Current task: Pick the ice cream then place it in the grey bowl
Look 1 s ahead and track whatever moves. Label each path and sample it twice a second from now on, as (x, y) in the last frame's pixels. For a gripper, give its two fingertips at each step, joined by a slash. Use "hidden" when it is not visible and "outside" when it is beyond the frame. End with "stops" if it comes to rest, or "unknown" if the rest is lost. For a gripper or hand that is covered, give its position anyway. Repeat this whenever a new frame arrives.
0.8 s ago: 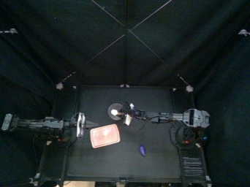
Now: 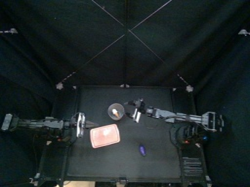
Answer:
right gripper: (125, 113)/(124, 103) (149, 121)/(150, 112) (150, 128)/(150, 119)

